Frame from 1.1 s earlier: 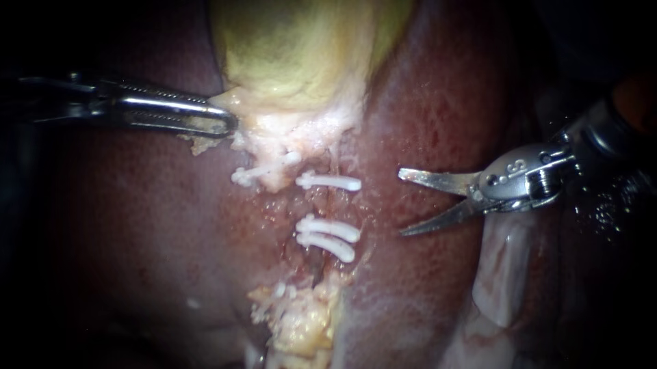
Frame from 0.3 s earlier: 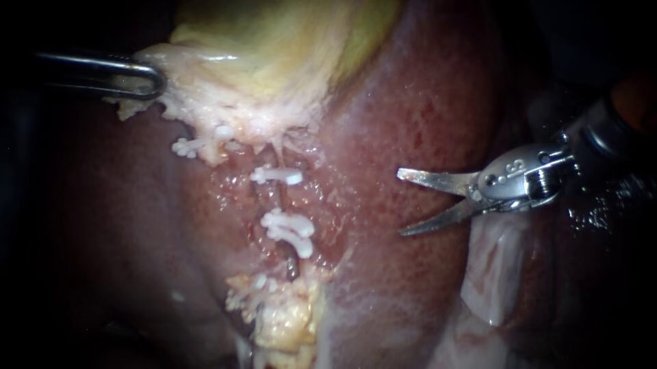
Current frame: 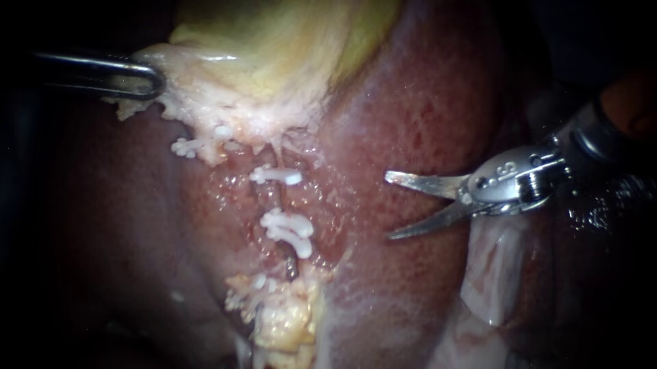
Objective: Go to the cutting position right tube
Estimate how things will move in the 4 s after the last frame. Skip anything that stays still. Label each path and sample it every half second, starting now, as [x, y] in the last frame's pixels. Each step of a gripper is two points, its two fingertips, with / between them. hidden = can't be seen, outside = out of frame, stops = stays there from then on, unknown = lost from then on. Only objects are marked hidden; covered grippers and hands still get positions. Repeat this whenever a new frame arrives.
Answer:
thin tissue tube with white clips: [283, 210] [283, 210] [283, 210] [282, 211] [281, 212] [279, 212] [281, 214] [282, 217] [279, 223]
right gripper: [386, 176]/[388, 237] [328, 187]/[323, 240] [291, 183]/[282, 227] [266, 187]/[262, 231] [242, 191]/[242, 236] [224, 194]/[226, 240] [218, 198]/[223, 245] [214, 205]/[219, 247] [215, 213]/[217, 218]

